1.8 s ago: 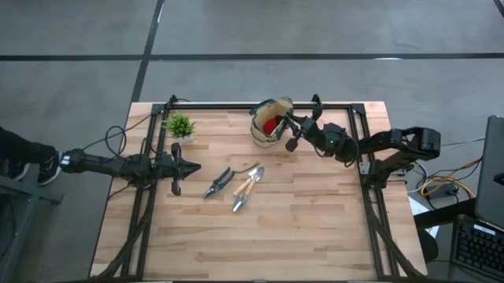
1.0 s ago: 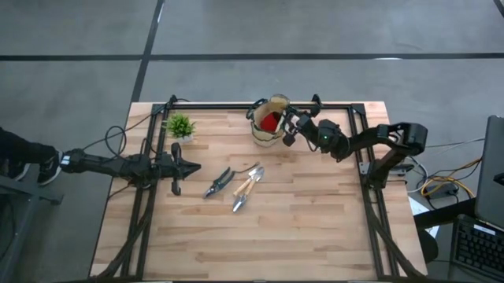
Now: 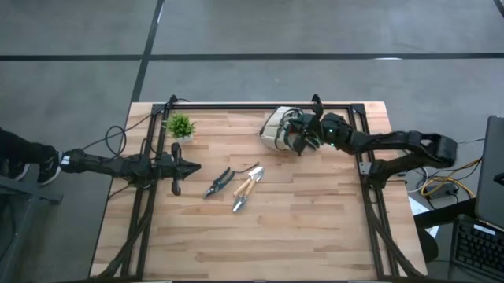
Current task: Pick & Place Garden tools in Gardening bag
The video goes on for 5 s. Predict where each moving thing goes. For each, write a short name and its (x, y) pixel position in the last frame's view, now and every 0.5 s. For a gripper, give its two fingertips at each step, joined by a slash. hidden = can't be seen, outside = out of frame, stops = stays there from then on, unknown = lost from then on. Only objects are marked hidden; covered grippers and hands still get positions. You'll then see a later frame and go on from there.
canvas gardening bag: (283, 128) (285, 129) (286, 129) (285, 130) (283, 130) (281, 129) (282, 129) (281, 128) (275, 134) (268, 139) (260, 150)
dark pruning shears: (310, 141) hidden hidden hidden hidden hidden hidden hidden (303, 155) (292, 160) (293, 175)
robot's right gripper: (288, 121)/(288, 121) (303, 140)/(305, 135) (305, 144)/(306, 138) (300, 141)/(300, 136) (293, 134)/(293, 134) (292, 148)/(292, 148) (292, 150)/(291, 143) (290, 142)/(290, 139) (288, 143)/(288, 142) (275, 139)/(275, 139) (266, 151)/(266, 150)

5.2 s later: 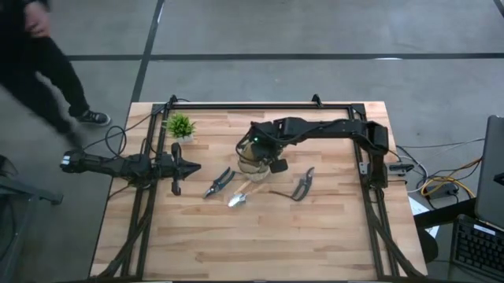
robot's right gripper: (265, 153)/(265, 153) (261, 149)/(261, 148) (270, 158)/(269, 150) (272, 175)/(271, 166) (273, 199)/(272, 190) (273, 199)/(272, 192) (274, 199)/(273, 194) (269, 195)/(269, 195) (264, 194)/(264, 193) (253, 192)/(253, 191) (242, 182)/(242, 182)

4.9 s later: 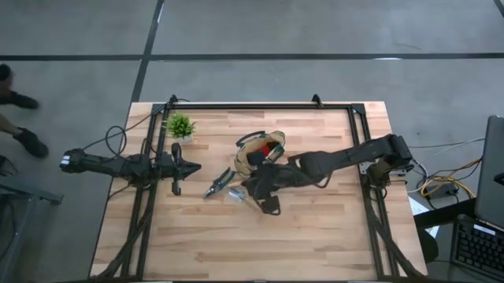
dark pruning shears: hidden (232, 176) (243, 153) (241, 147) (241, 150) (242, 154) (243, 158) (244, 160) (244, 158) (244, 154) (243, 153)
robot's right gripper: (243, 184)/(243, 184) (236, 158)/(236, 158) (238, 134)/(238, 134) (237, 130)/(237, 130) (239, 130)/(239, 130) (240, 138)/(240, 138) (239, 146)/(239, 146) (239, 144)/(239, 143) (242, 142)/(242, 141) stops

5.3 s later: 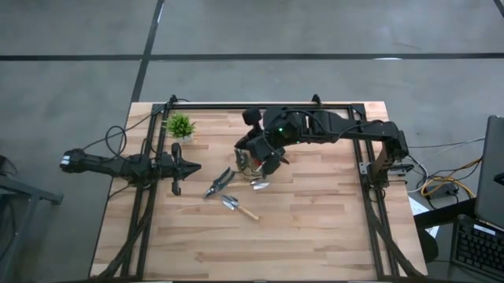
robot's right gripper: (237, 147)/(237, 147) (238, 156)/(238, 156) (241, 157)/(241, 156) (261, 135)/(261, 126) (274, 130)/(275, 121) (276, 138)/(275, 130) (273, 141)/(272, 132) (274, 137)/(274, 133) (284, 138)/(285, 138) (291, 147)/(291, 147) (290, 157)/(290, 157)

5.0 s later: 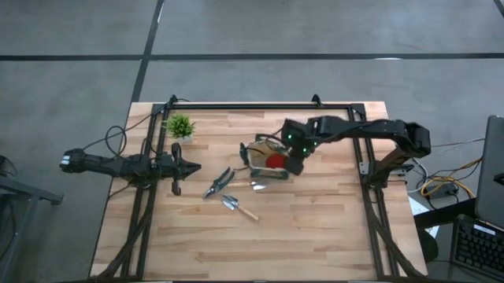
canvas gardening bag: (269, 156) (262, 160) (253, 157) (256, 154) stops
dark pruning shears: (244, 153) (239, 150) (229, 148) stops
robot's right gripper: (290, 159)/(290, 159) (283, 169)/(283, 168) (276, 162)/(276, 161) (275, 159)/(276, 153) (260, 160)/(259, 149) (249, 169)/(248, 164) (261, 205)/(261, 204) (247, 214)/(247, 205) (232, 203)/(234, 195) (231, 204)/(233, 196) (232, 209)/(233, 203)

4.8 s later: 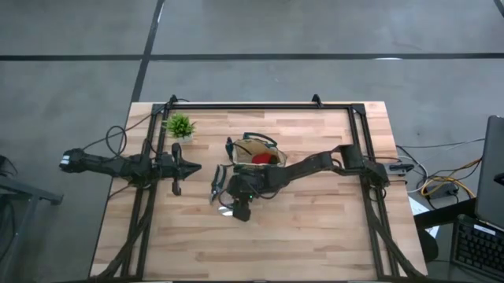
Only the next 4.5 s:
narrow wooden-handled trowel: (235, 211) (237, 213) (239, 216) (240, 219) (239, 217) (238, 217) (238, 218) (239, 214) (243, 207) (262, 189)
robot's right gripper: (232, 206)/(233, 199) (231, 211)/(232, 206) (231, 210)/(231, 210) (241, 227)/(241, 227) (252, 230)/(249, 226) (246, 231)/(240, 227) (243, 228)/(238, 226) (236, 223)/(236, 222) (232, 217)/(232, 217) (254, 190)/(254, 189)

